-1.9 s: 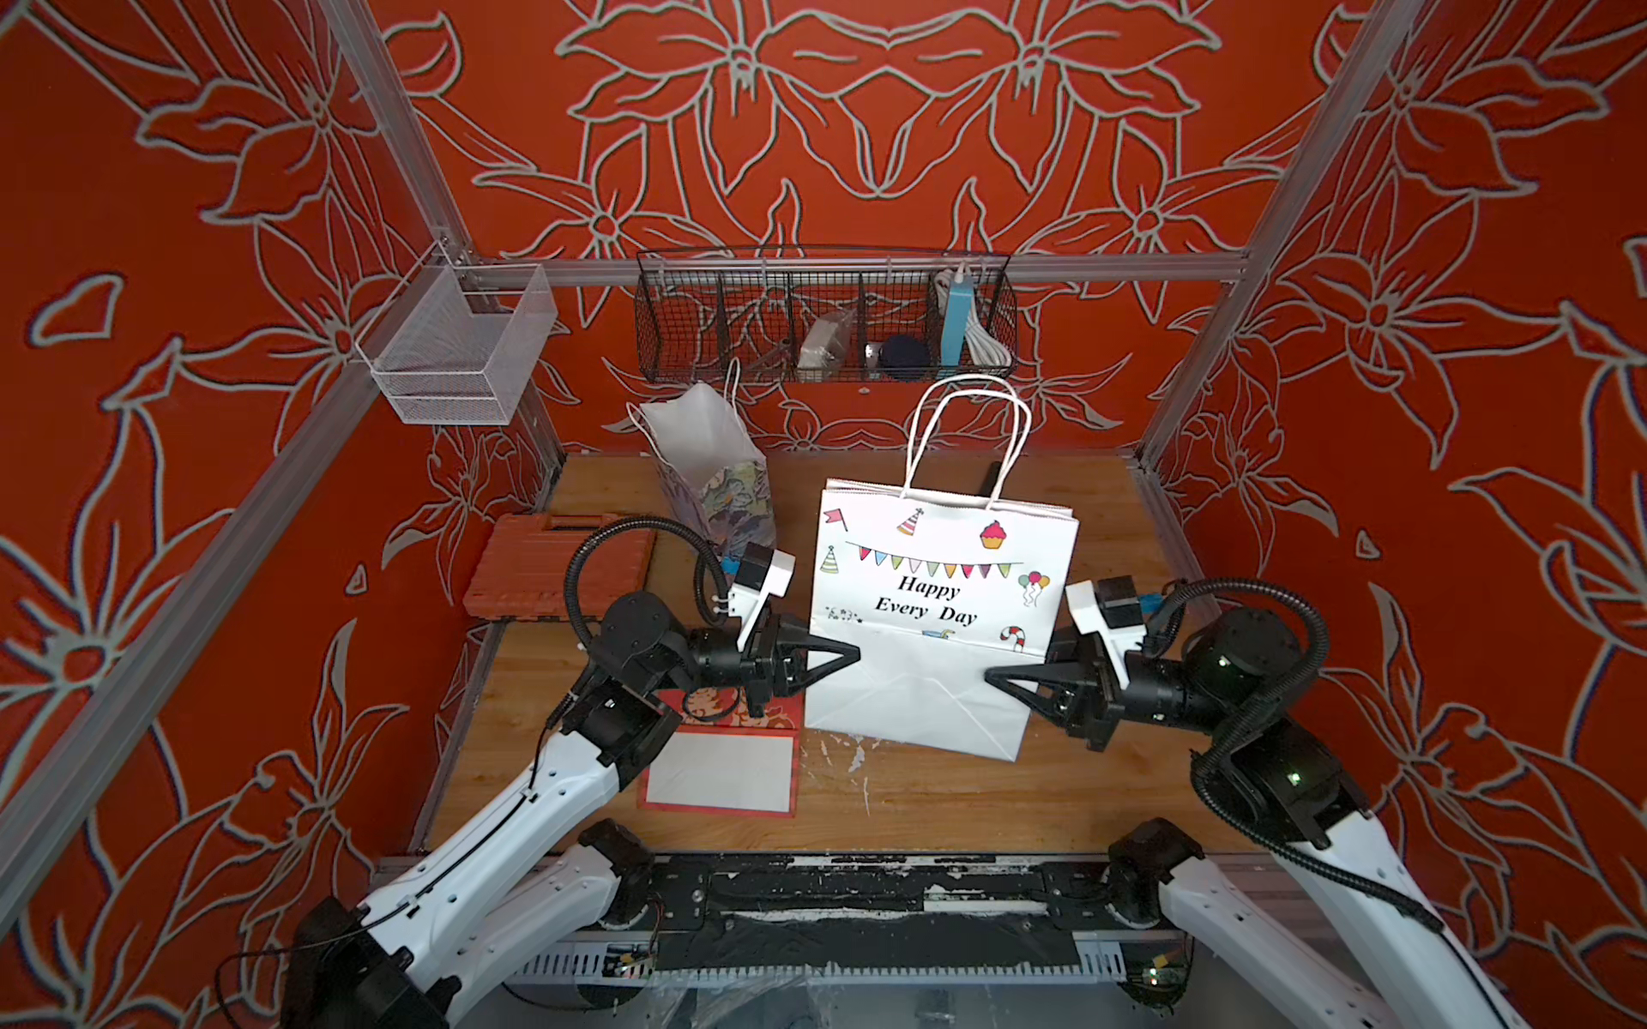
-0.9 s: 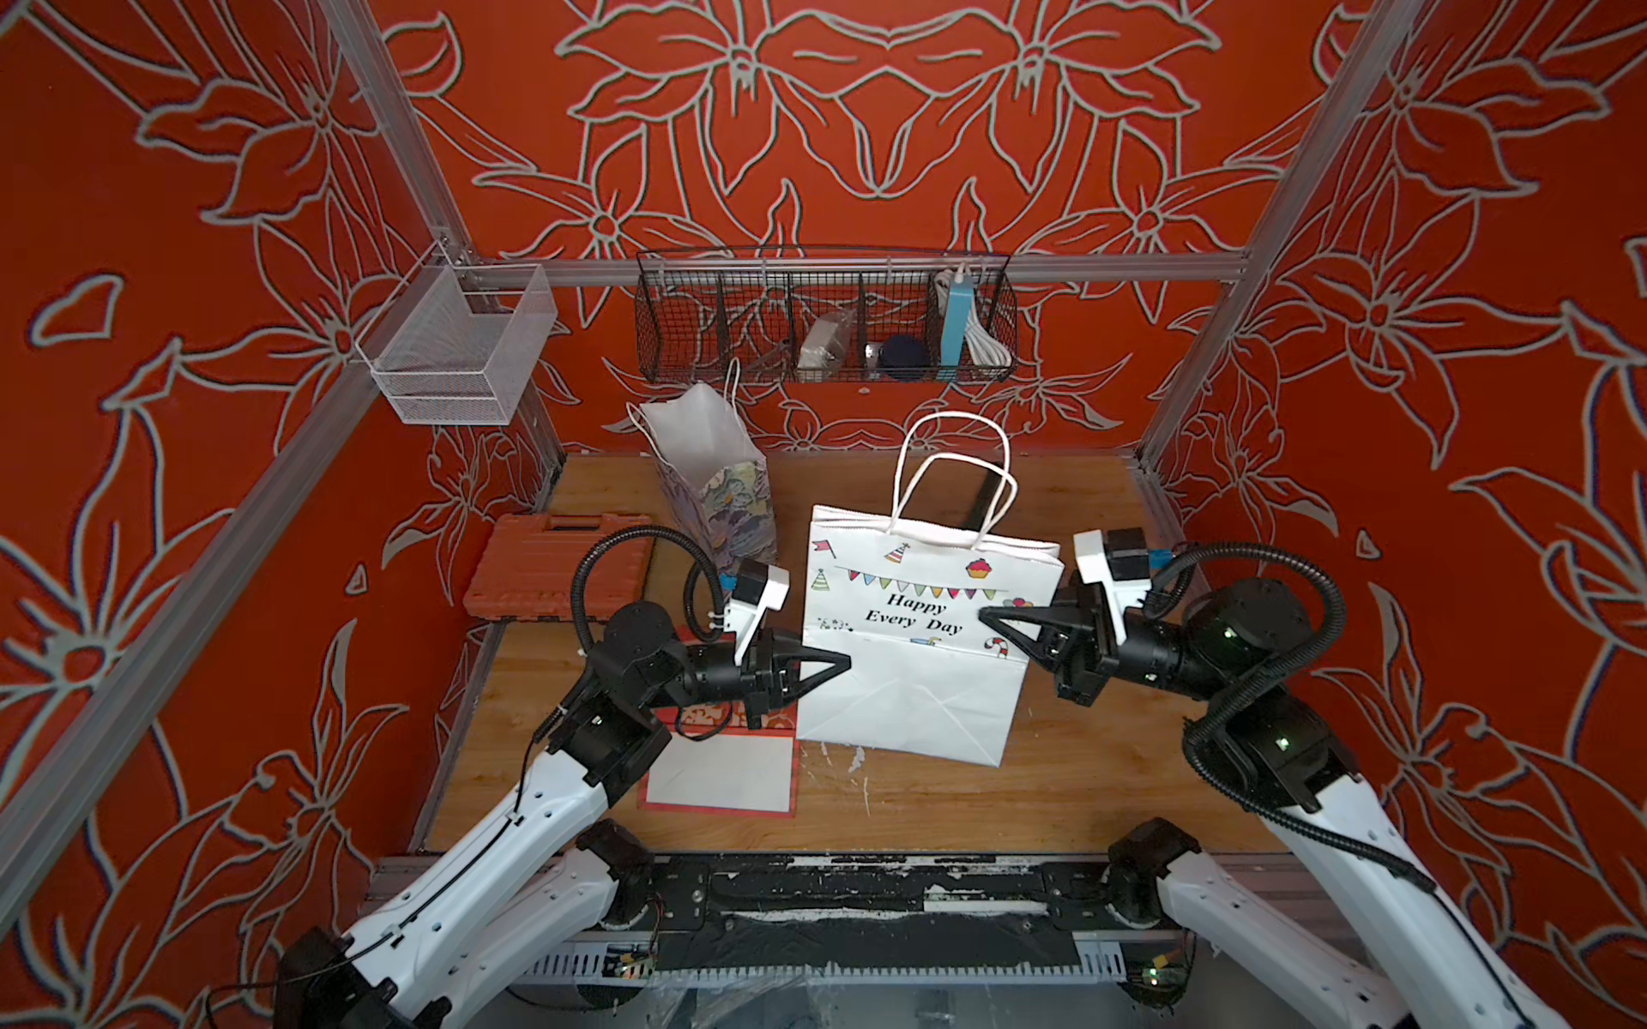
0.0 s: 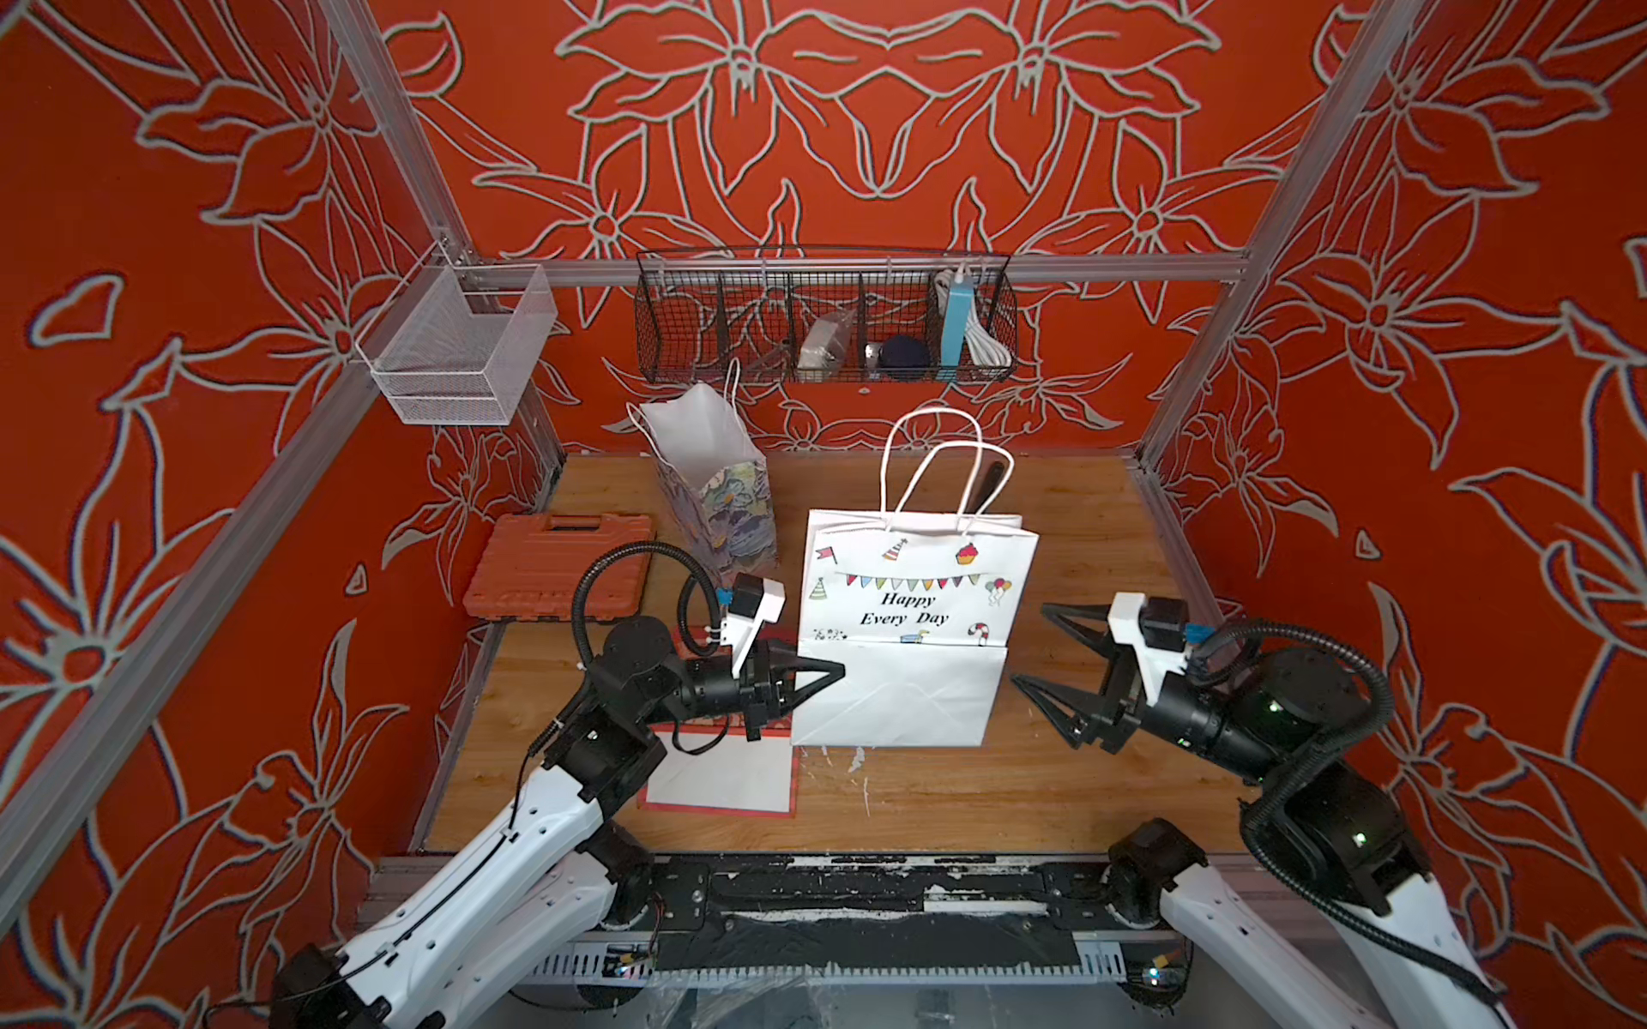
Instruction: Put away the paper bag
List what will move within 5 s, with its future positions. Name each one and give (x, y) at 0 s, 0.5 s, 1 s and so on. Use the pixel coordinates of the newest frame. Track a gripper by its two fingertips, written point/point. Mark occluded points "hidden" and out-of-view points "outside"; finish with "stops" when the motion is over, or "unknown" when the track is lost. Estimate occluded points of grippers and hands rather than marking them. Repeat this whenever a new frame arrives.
white "Happy Every Day" paper bag: (908, 630) (898, 612) (895, 599) (914, 612) (923, 624) (916, 635) (914, 642) (913, 655) (904, 676) (873, 692) (800, 692)
robot's left gripper: (842, 667)/(842, 669) (841, 655)/(841, 657) (837, 646)/(838, 648) (853, 657)/(853, 658) (858, 647)/(862, 677) (861, 642)/(861, 644) (852, 625)/(854, 634) (846, 591)/(850, 607) (834, 568)/(840, 586) (749, 556)/(798, 580) (645, 577)/(717, 581)
robot's right gripper: (1009, 667)/(1038, 606) (977, 691)/(989, 641) (976, 686)/(980, 647) (981, 662)/(978, 642) (978, 655)/(977, 654) (973, 664)/(973, 663) (974, 672)/(973, 670) (972, 682)/(972, 680) (969, 691)/(969, 689) (934, 706)/(935, 705) (830, 697)/(831, 696)

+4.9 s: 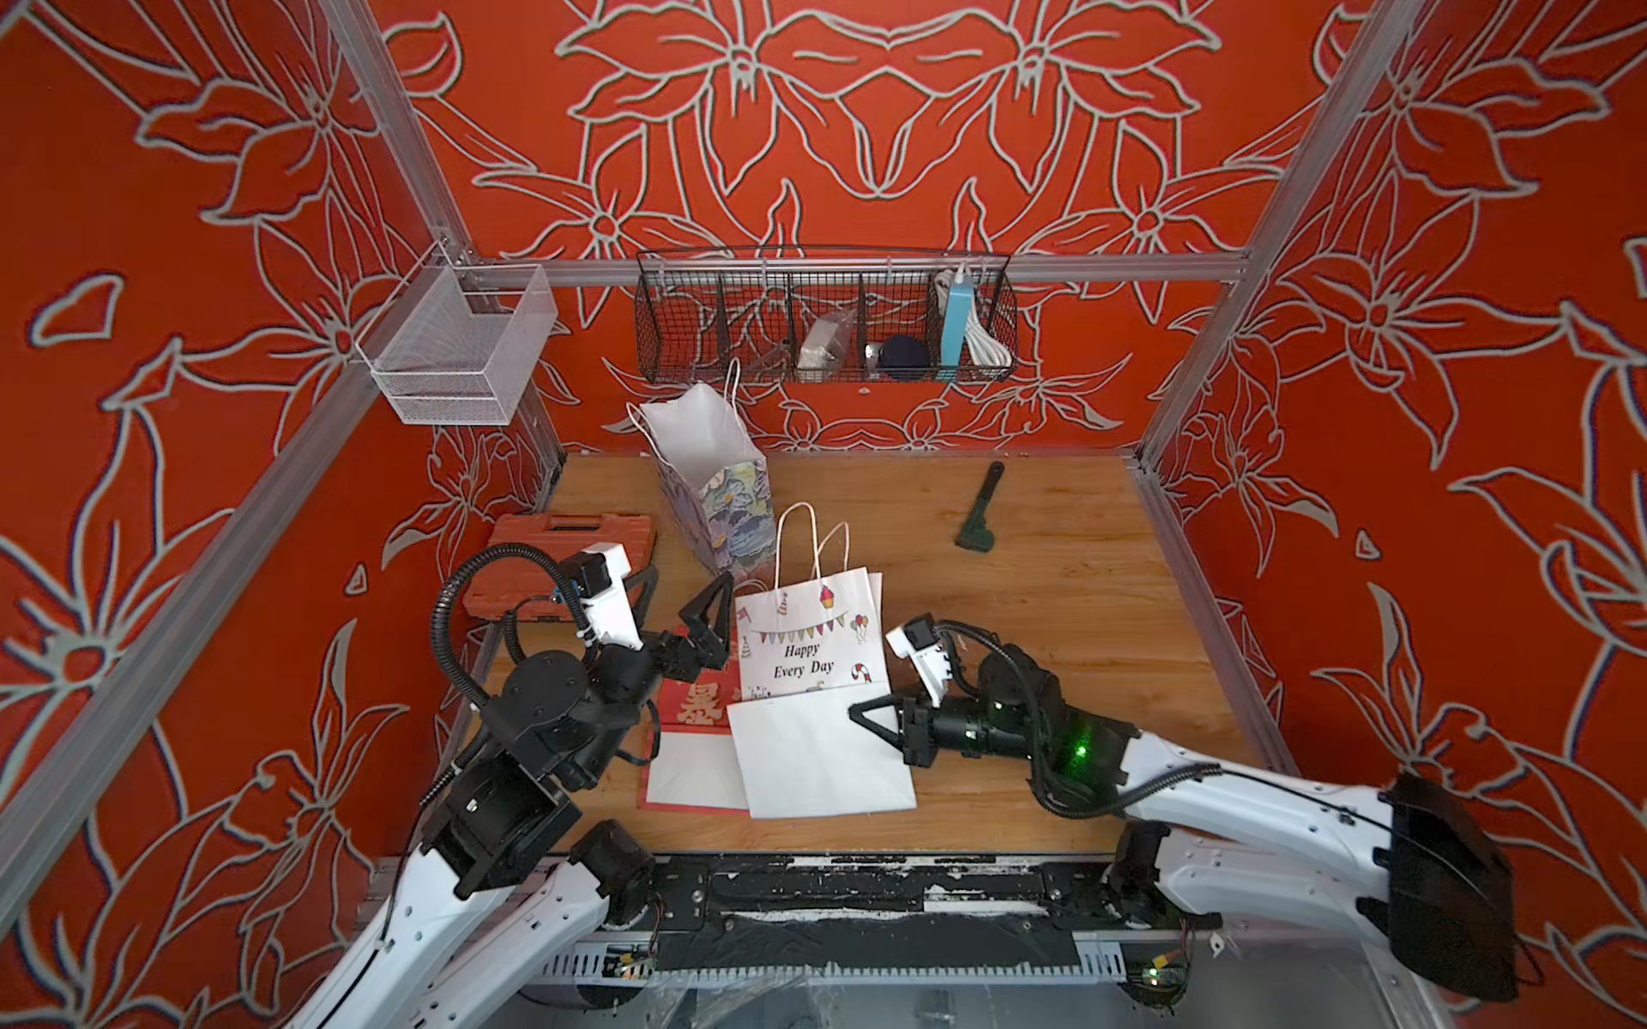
white "Happy Every Day" paper bag: (813, 692) (747, 692) (725, 695) stops
robot's left gripper: (659, 567)/(730, 574) (622, 607)/(689, 601) (606, 627)/(670, 619) (617, 635)/(680, 625) (658, 655)/(719, 649) (693, 675)/(749, 670) (690, 635)/(753, 625) (647, 509)/(710, 480) (646, 493)/(707, 466) (652, 474)/(687, 460) (673, 459)/(677, 457)
robot's right gripper: (852, 710)/(853, 709) (746, 686)/(746, 685) (739, 697)/(744, 697) (771, 708)/(814, 696) (848, 691)/(896, 671) (973, 690)/(1020, 680) (928, 645)/(974, 633) (889, 615)/(931, 599) (908, 620)/(951, 601) (913, 623)/(956, 603) (919, 643)/(961, 622)

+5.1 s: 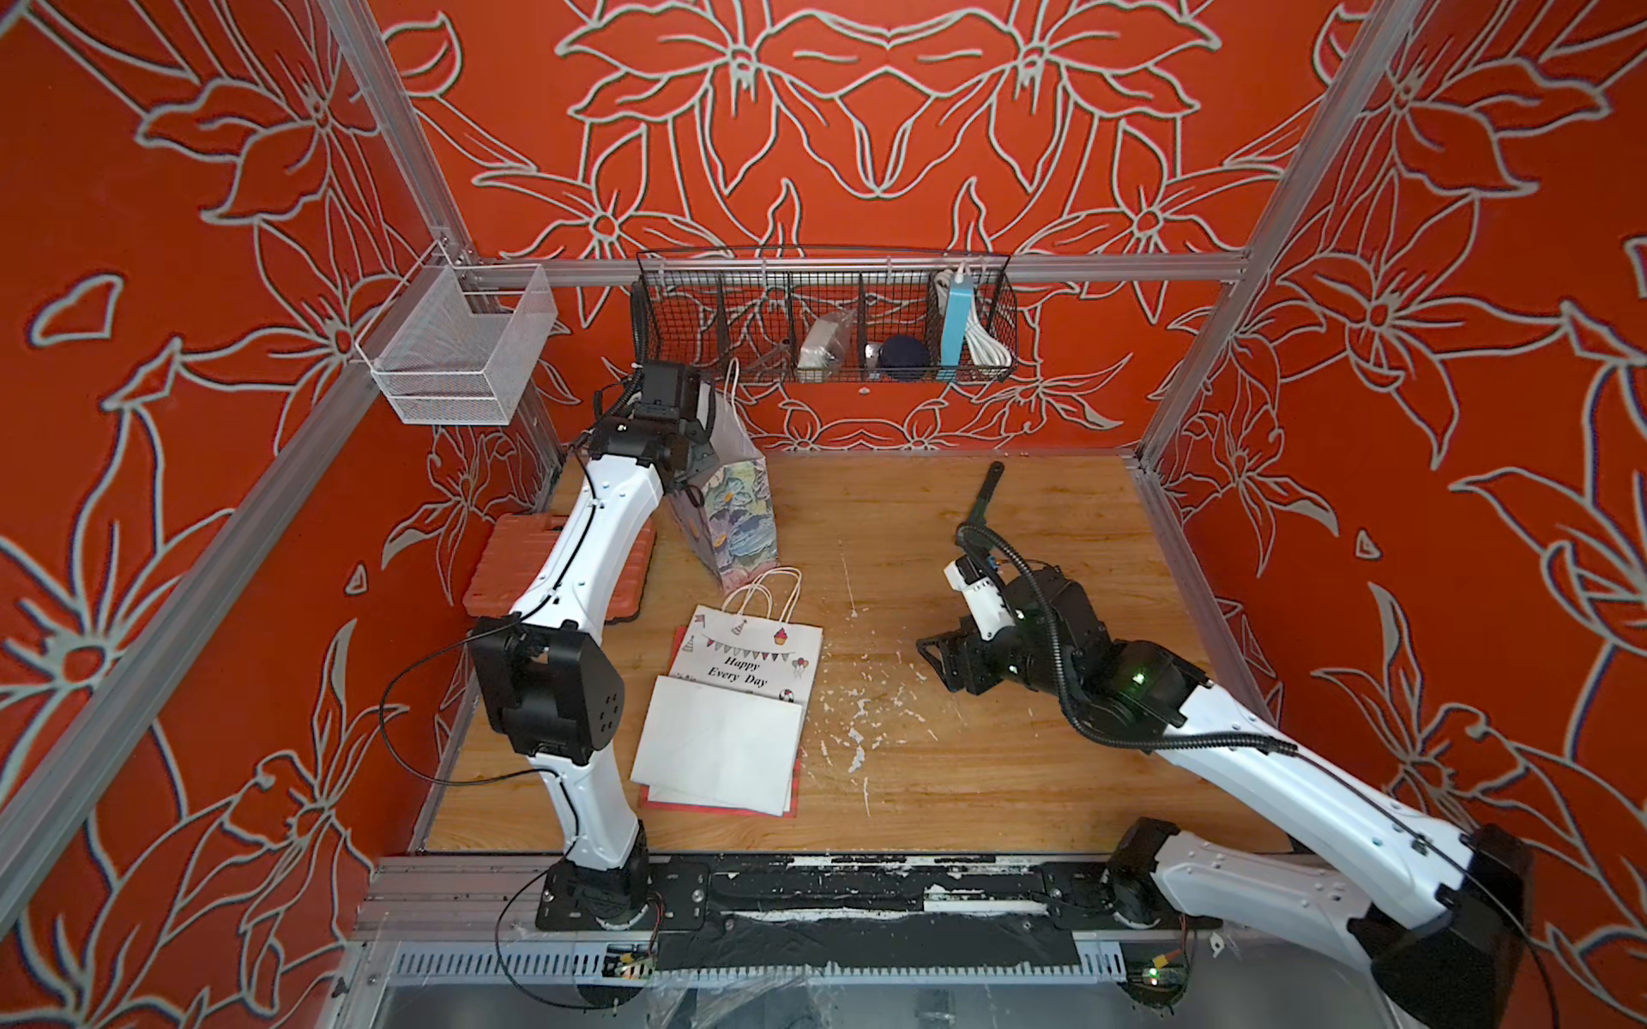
colourful floral paper bag: (713, 481) (719, 490) (733, 504) (749, 525) (867, 566) (917, 587) (934, 594) (934, 594) (934, 594) (929, 594) (924, 607)
robot's left gripper: (675, 459)/(677, 458) (689, 452)/(691, 451) (709, 446)/(710, 445) (719, 479)/(721, 478) (803, 523)/(805, 522) (874, 577)/(876, 576) (852, 588)/(902, 560) (774, 573)/(839, 564) (817, 645)/(873, 653) (844, 588)/(899, 582) (857, 550)/(899, 551)
robot's right gripper: (921, 643)/(963, 622) (945, 647)/(987, 624) (980, 661)/(1025, 637) (995, 668)/(1041, 645) (1012, 677)/(1058, 651) (982, 695)/(1026, 667) (963, 663)/(1011, 636) (992, 680)/(1042, 653) (968, 667)/(1019, 633) (942, 674)/(978, 628) (944, 710)/(964, 655)

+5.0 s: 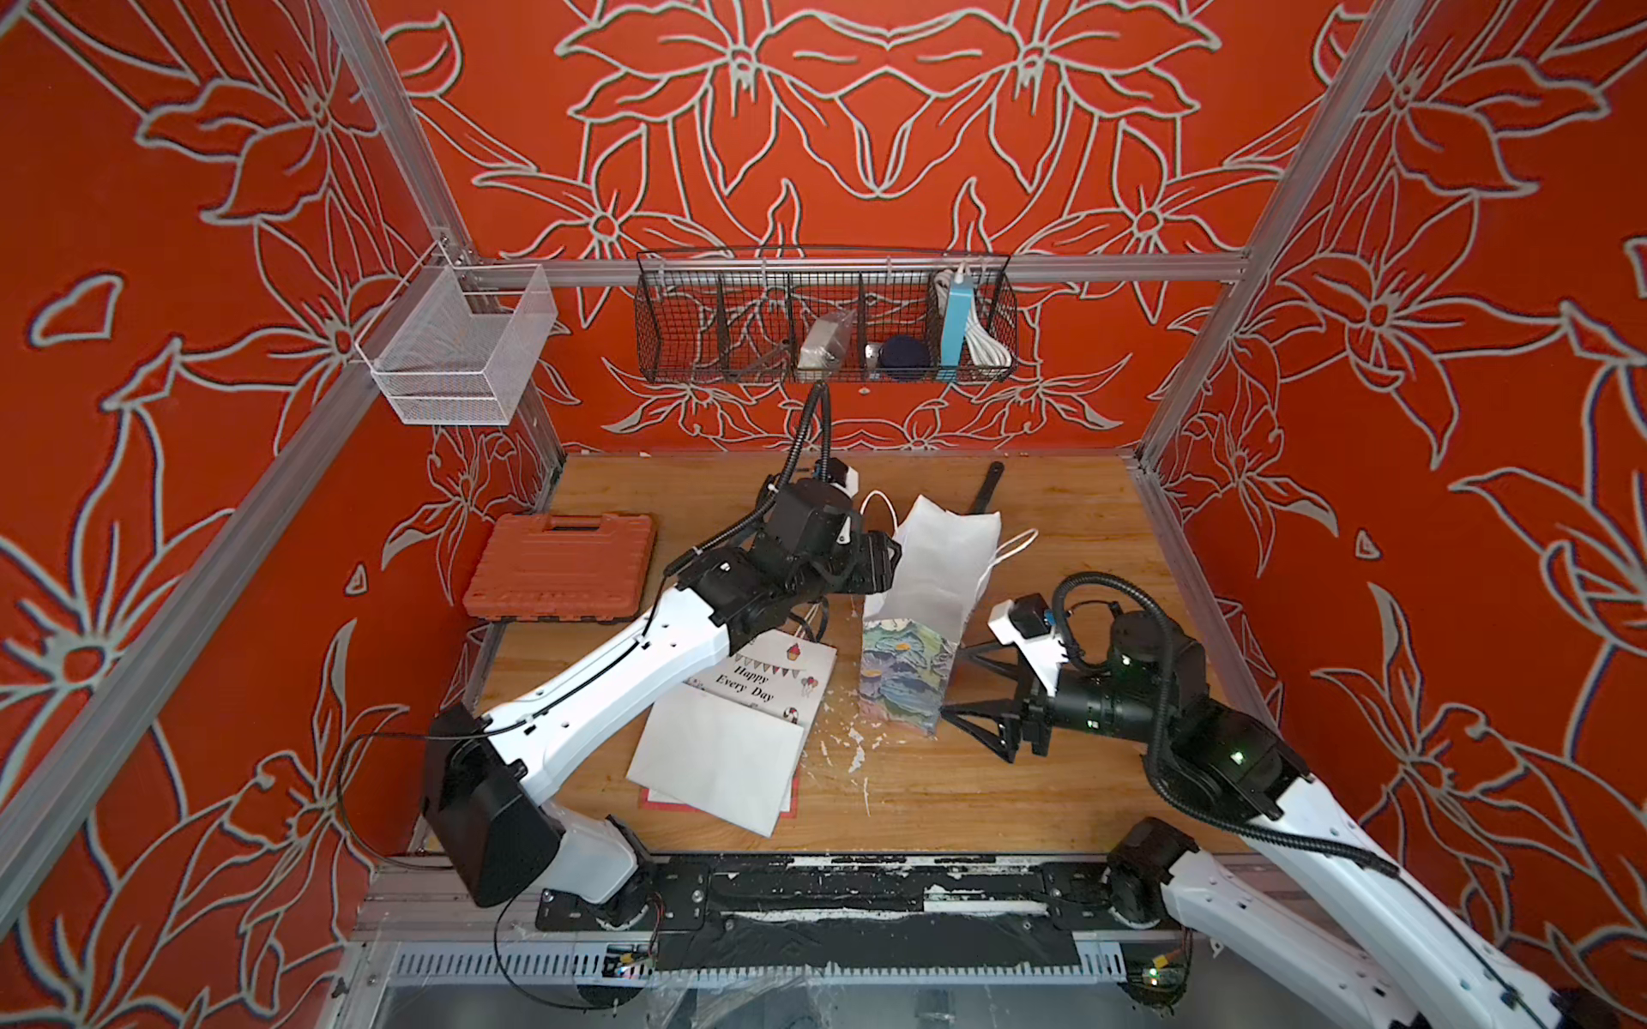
colourful floral paper bag: (924, 607) (916, 610) (932, 625) (924, 681) (924, 684) (921, 684) (921, 684) (916, 682) (914, 680) (916, 674) (919, 666)
robot's left gripper: (857, 550)/(898, 551) (874, 563)/(882, 566) (906, 580)/(907, 581) (900, 592)/(908, 605) (859, 570)/(891, 614) (784, 637)/(818, 703) (833, 684)/(855, 745) (847, 675)/(867, 717) (842, 680)/(859, 720) (862, 682)/(871, 705) (858, 665)/(874, 695)
robot's right gripper: (943, 710)/(963, 655) (1008, 704)/(1045, 655) (1040, 682)/(1097, 635) (1028, 709)/(1070, 644) (987, 736)/(1008, 667) (974, 733)/(995, 673) (976, 731)/(998, 674) (962, 735)/(981, 679) (958, 720)/(982, 671) (948, 705)/(972, 660) (961, 675)/(989, 639)

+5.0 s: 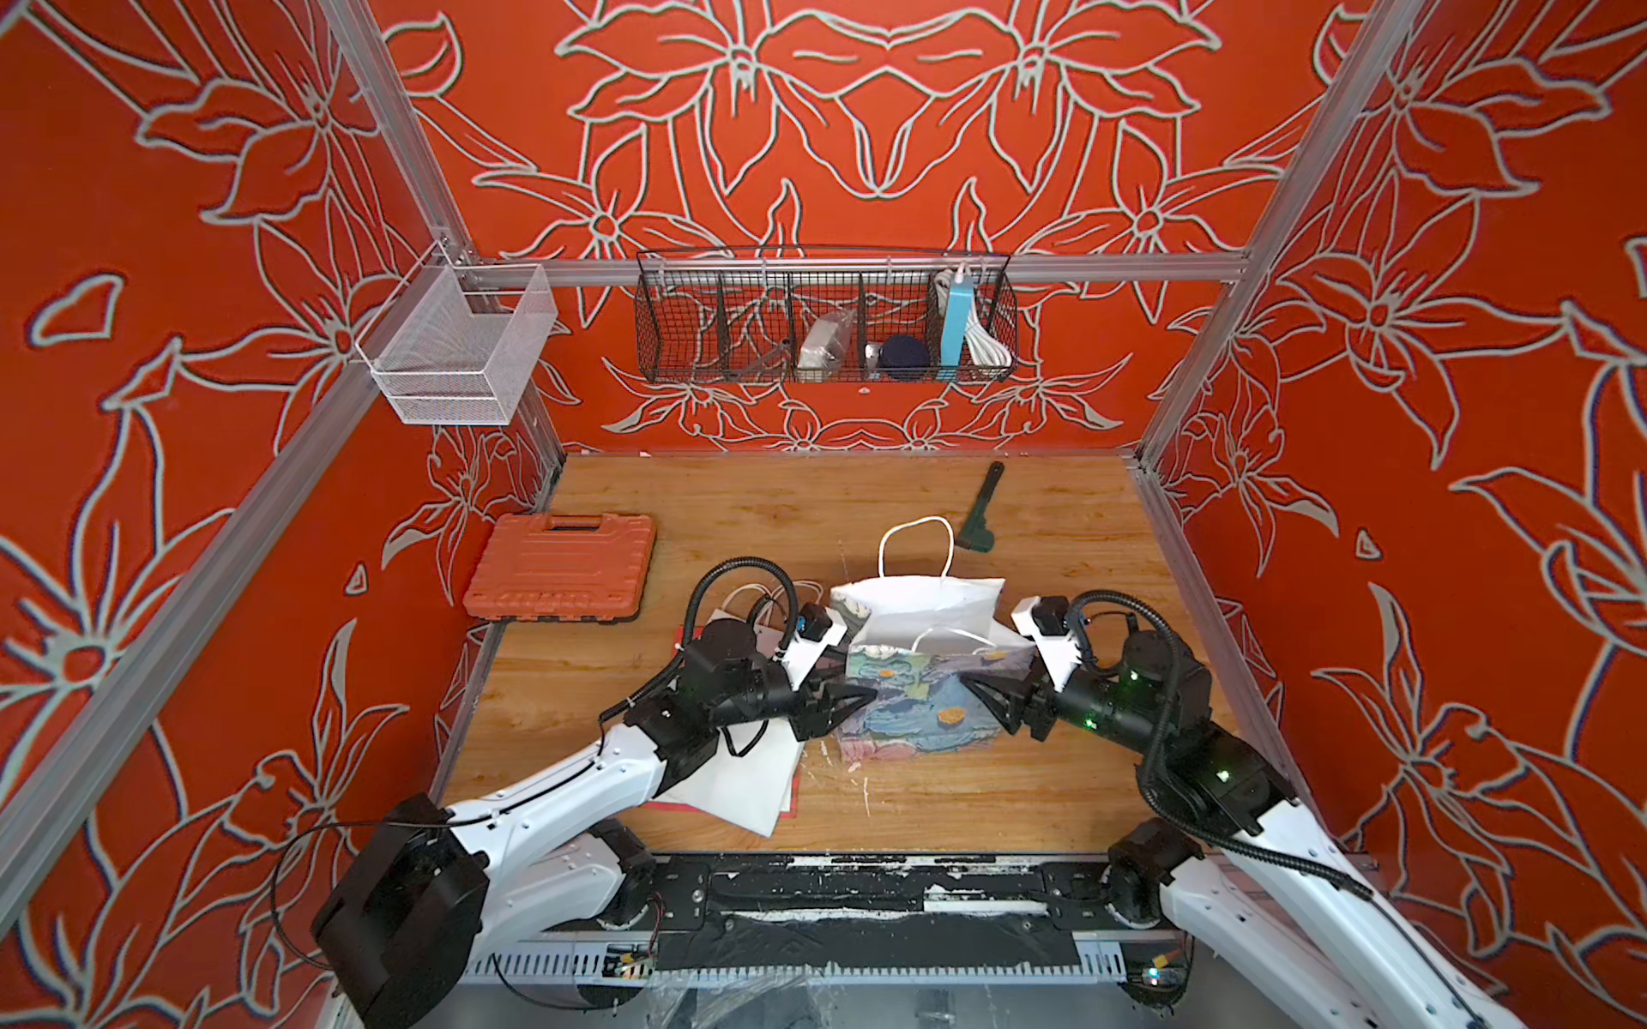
robot's left gripper: (858, 665)/(874, 695) (807, 698)/(849, 728) (802, 727)/(848, 736) (829, 710)/(849, 710) (852, 714)/(854, 714) (810, 685)/(833, 684) (794, 682)/(835, 730) (805, 621)/(845, 680) (831, 622)/(856, 676) (817, 612)/(840, 651) (849, 644)/(853, 656)

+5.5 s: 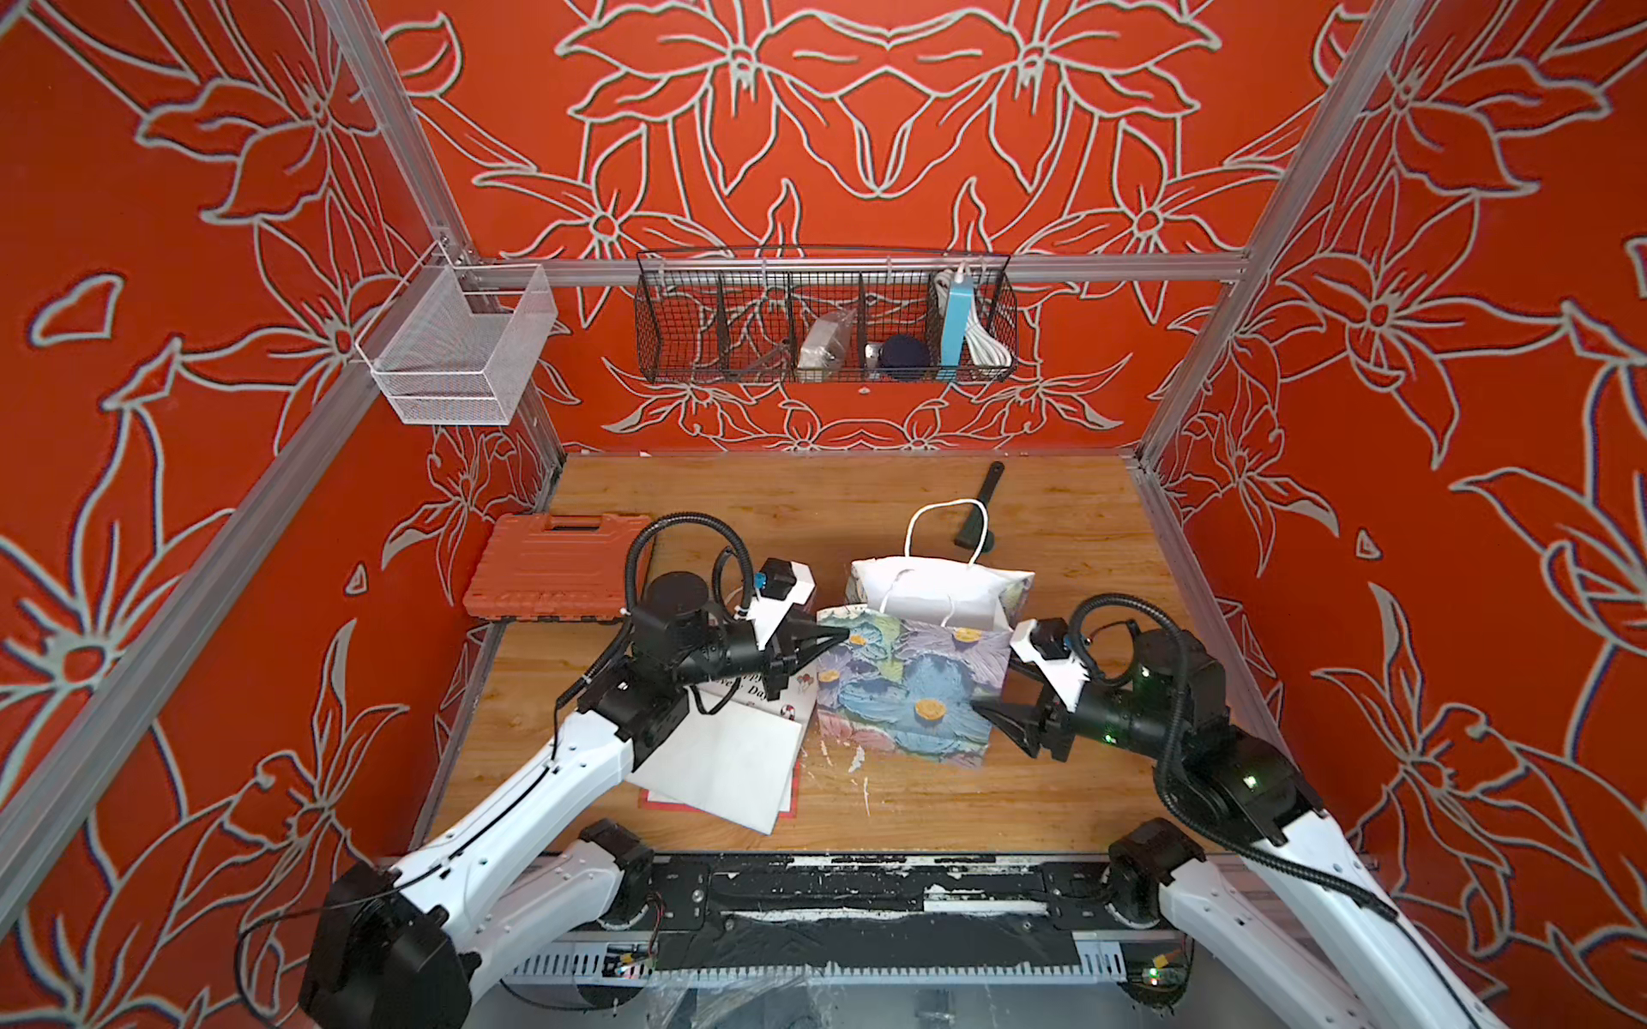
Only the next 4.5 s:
colourful floral paper bag: (919, 659) (915, 625) (911, 592) (900, 599) (901, 623) (905, 637) (901, 641) (901, 638) (914, 676) (914, 679)
robot's left gripper: (847, 633)/(847, 635) (825, 599)/(825, 600) (823, 593)/(823, 595) (821, 594)/(822, 596) (817, 620)/(818, 622) (825, 629)/(826, 631) (831, 625)/(832, 627) (817, 644)/(817, 647) (822, 663)/(823, 665) (843, 638)/(844, 640)
robot's right gripper: (974, 702)/(995, 657) (986, 714)/(1011, 665) (972, 695)/(993, 650) (982, 688)/(1005, 640) (987, 677)/(1023, 606) (975, 682)/(990, 617) (976, 676)/(988, 622) (996, 683)/(1029, 603) (998, 698)/(1018, 606) (983, 699)/(986, 621)

